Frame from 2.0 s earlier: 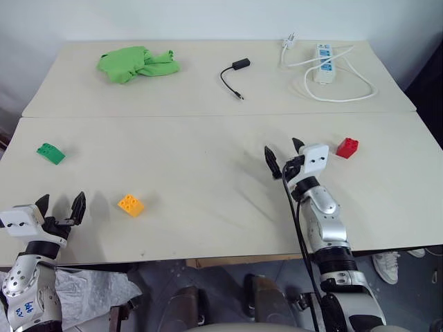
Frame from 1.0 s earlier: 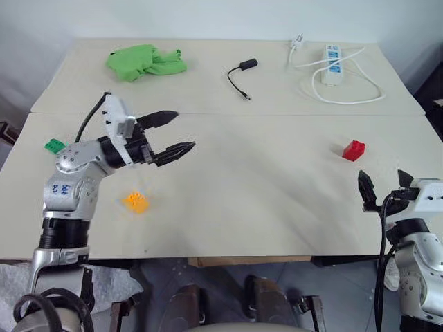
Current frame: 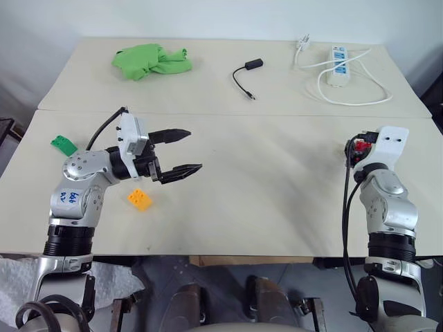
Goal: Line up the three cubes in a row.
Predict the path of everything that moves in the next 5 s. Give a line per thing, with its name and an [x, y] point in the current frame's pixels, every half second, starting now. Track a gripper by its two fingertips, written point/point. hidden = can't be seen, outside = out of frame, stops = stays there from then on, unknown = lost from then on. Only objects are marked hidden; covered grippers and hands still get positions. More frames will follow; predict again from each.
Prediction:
red cube: [359, 150] [355, 149] [357, 149] [355, 149] [350, 149] [289, 148] [273, 169] [271, 169] [277, 171] stops
green cube: [64, 146] [63, 147] [63, 146] [63, 146] [63, 146] [57, 150] [55, 150] [51, 152] [62, 147] [58, 149] [57, 148]
yellow cube: [140, 199] [139, 200] [139, 200] [139, 200] [139, 200] [134, 203] [134, 203] [131, 204] [138, 201] stops
left gripper: [192, 133]/[203, 165] [193, 132]/[205, 165] [194, 133]/[206, 166] [196, 132]/[207, 165] [197, 131]/[207, 165] [179, 144]/[189, 175] [161, 146]/[174, 178] [72, 169]/[98, 187] [0, 224]/[36, 217] [15, 156]/[50, 154] [42, 145]/[73, 146]
right gripper: [348, 141]/[372, 140] [349, 142]/[369, 138] [347, 137]/[373, 138] [342, 142]/[365, 140] [340, 149]/[357, 142] [278, 155]/[288, 141] [266, 178]/[266, 158] [271, 160]/[275, 126] [251, 194]/[255, 157] [250, 191]/[256, 154] [249, 191]/[258, 156]

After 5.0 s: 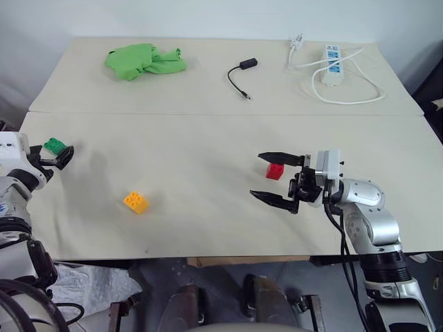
red cube: [275, 170] [275, 170] [275, 170] [274, 170] [278, 171] [284, 172] [284, 172] [284, 172] [278, 169] [278, 170] [281, 171]
green cube: [57, 148] [70, 147] [78, 146] [81, 145] [120, 143] [206, 141] [234, 164] [230, 165] [223, 164] [223, 165] [226, 165]
yellow cube: [136, 202] [136, 202] [136, 202] [136, 202] [139, 200] [146, 196] [146, 196] [146, 196] [140, 200] [140, 200] [144, 198]
left gripper: [42, 145]/[73, 146] [64, 153]/[92, 157] [68, 148]/[101, 149] [70, 145]/[96, 145] [112, 143]/[125, 146] [203, 135]/[206, 150] [230, 157]/[233, 170] [228, 152]/[231, 174] [179, 105]/[185, 139] [90, 181]/[111, 202] [96, 204]/[120, 219]
right gripper: [249, 191]/[258, 156] [249, 190]/[258, 154] [248, 191]/[257, 155] [249, 192]/[257, 156] [267, 195]/[275, 160] [309, 199]/[319, 165] [312, 201]/[327, 169] [309, 209]/[324, 178] [291, 208]/[300, 174] [257, 211]/[258, 173] [252, 219]/[252, 180]

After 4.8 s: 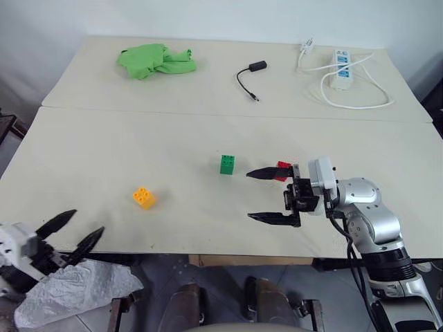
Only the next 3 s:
yellow cube: [145, 198] [142, 199] [171, 165] [192, 161] stops
left gripper: [77, 210]/[105, 227] [124, 196]/[143, 208] [166, 160]/[176, 174] [189, 157]/[195, 170] [189, 155]/[195, 174] [182, 150]/[190, 172] [154, 163]/[161, 189]
right gripper: [247, 214]/[246, 175] [260, 225]/[261, 188] [269, 223]/[273, 186] [273, 225]/[282, 189] [274, 224]/[284, 188] [273, 224]/[283, 188] [295, 210]/[305, 176]

